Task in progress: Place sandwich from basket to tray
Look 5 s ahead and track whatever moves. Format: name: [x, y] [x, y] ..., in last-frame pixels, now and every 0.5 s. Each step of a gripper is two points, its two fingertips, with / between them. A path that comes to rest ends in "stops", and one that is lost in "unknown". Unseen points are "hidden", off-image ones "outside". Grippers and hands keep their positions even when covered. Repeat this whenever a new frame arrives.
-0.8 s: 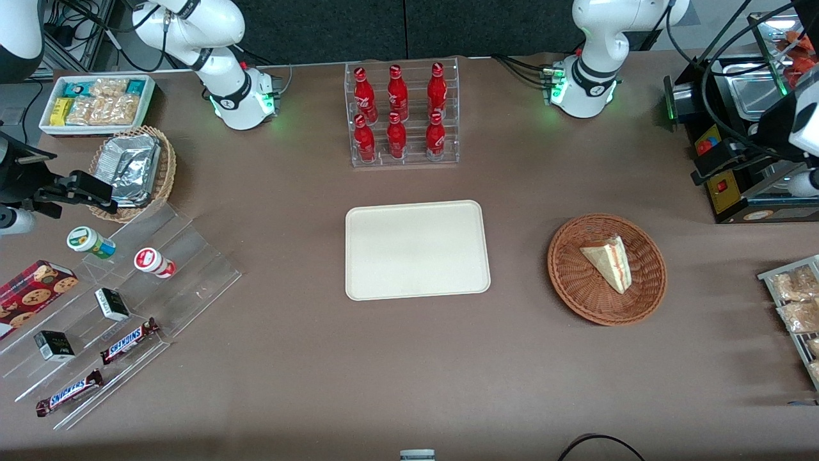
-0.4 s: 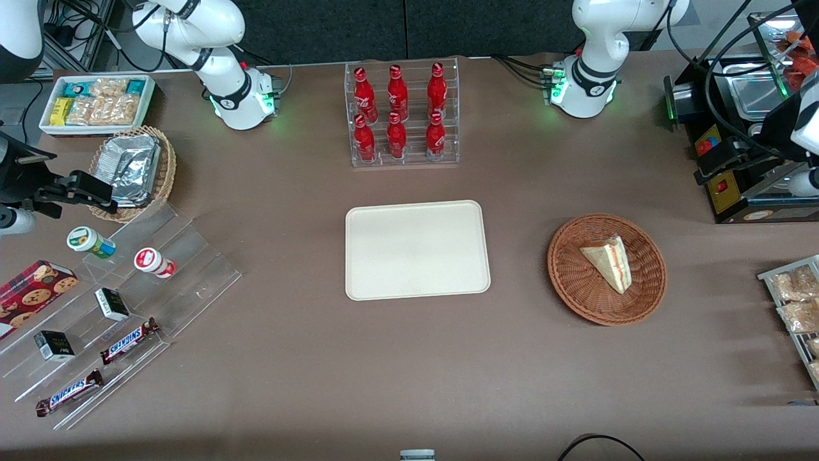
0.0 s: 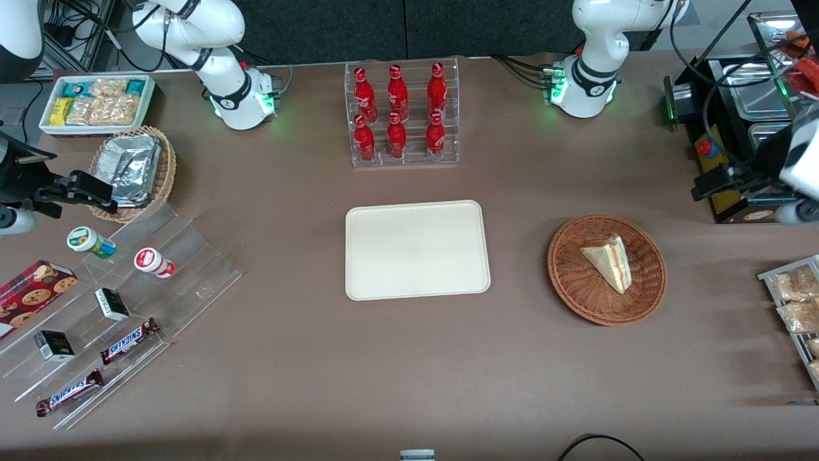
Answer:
triangular sandwich: [610, 262] [610, 262] [610, 262] [610, 262] [610, 262] [610, 262] [610, 262] [610, 262] [610, 263] [596, 263] [531, 258]
gripper: [696, 195]/[747, 186] [671, 225]/[718, 216] [648, 242]/[689, 229] [630, 245]/[665, 229] [610, 247]/[641, 230] [606, 254]/[635, 237] [602, 262]/[629, 243] [598, 259]/[624, 241] [601, 255]/[613, 246] [601, 250]/[607, 246] [543, 240]/[549, 238]

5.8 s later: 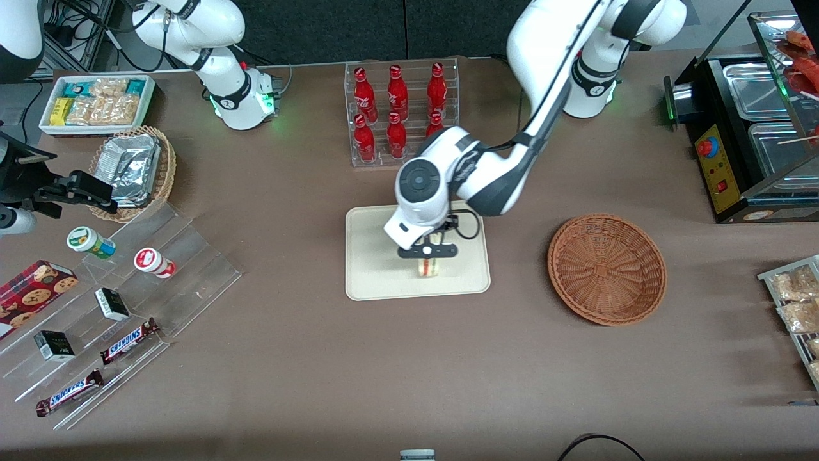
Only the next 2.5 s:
gripper: [429, 232]/[434, 232] [419, 234]/[424, 234] [418, 235]/[424, 234] [409, 236]/[429, 234] [405, 242]/[440, 237] [447, 268]/[485, 257]

